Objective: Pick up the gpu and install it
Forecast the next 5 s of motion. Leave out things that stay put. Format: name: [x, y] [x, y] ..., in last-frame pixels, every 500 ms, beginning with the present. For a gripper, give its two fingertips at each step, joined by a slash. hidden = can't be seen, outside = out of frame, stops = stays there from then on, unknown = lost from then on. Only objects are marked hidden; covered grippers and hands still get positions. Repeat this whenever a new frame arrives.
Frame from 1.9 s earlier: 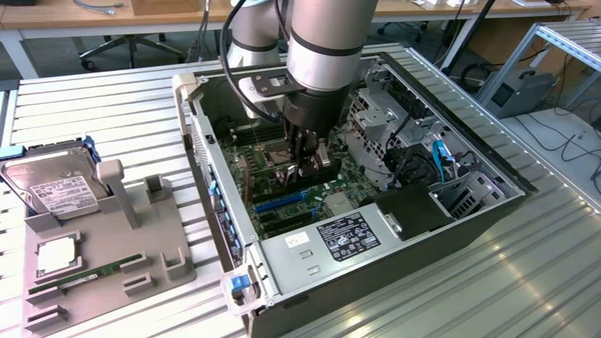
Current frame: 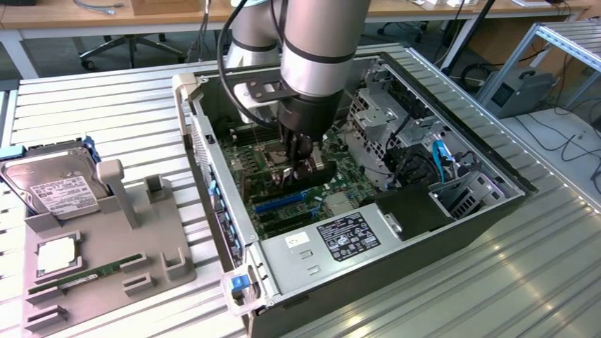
black graphics card: [303, 178] [302, 179] [301, 181] [300, 182] [297, 182] [296, 184] stops
gripper: [291, 173]/[295, 181] [289, 174]/[293, 183] [288, 175]/[292, 184] [287, 176]/[291, 184] [285, 177]/[288, 185] [283, 178]/[287, 186] stops

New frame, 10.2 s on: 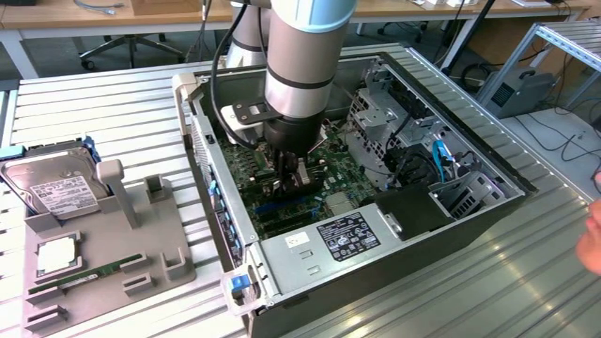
gripper: [280, 184]/[284, 192] [279, 184]/[283, 192] [279, 185]/[283, 193] [279, 185]/[283, 194] [280, 185]/[284, 194] [280, 186]/[284, 194] [280, 186]/[284, 195] [280, 186]/[284, 195] [279, 183]/[285, 197] [279, 178]/[286, 192] [280, 170]/[287, 185]

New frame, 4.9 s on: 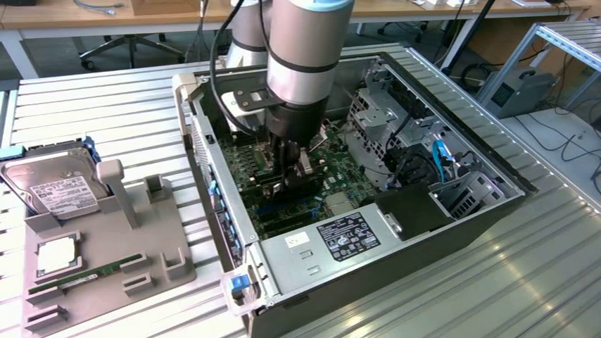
gripper: [280, 172]/[287, 187] [280, 164]/[287, 178] [281, 164]/[286, 174] [289, 167]/[290, 167] [298, 165]/[299, 165] [308, 162]/[308, 163] [313, 161]/[313, 161] [316, 160]/[316, 161] [316, 160]/[316, 161] [316, 160]/[316, 161] [310, 163]/[310, 163]

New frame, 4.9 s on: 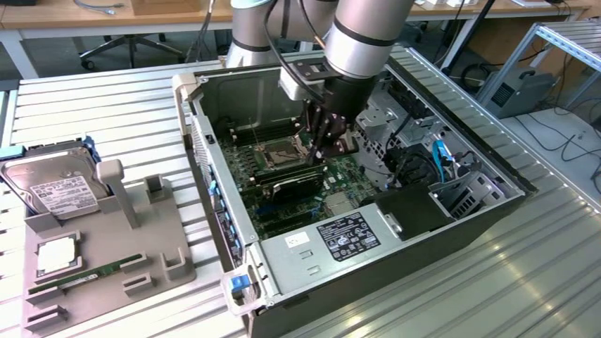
gripper: [314, 161]/[314, 162] [302, 167]/[302, 167] [292, 171]/[293, 171] [279, 176]/[279, 177] [276, 180]/[276, 180] [272, 183]/[272, 183] [268, 184]/[268, 184] stops

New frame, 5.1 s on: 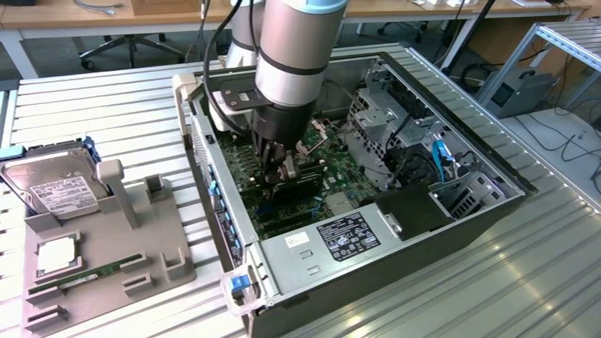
gripper: [266, 185]/[266, 186] [265, 184]/[265, 184] [265, 184]/[265, 184] [265, 182]/[266, 182] [265, 179]/[265, 180] [263, 182]/[263, 182] [261, 183]/[261, 184] [260, 181]/[260, 182] [258, 180]/[258, 181] [254, 181]/[254, 181] [251, 182]/[251, 182]

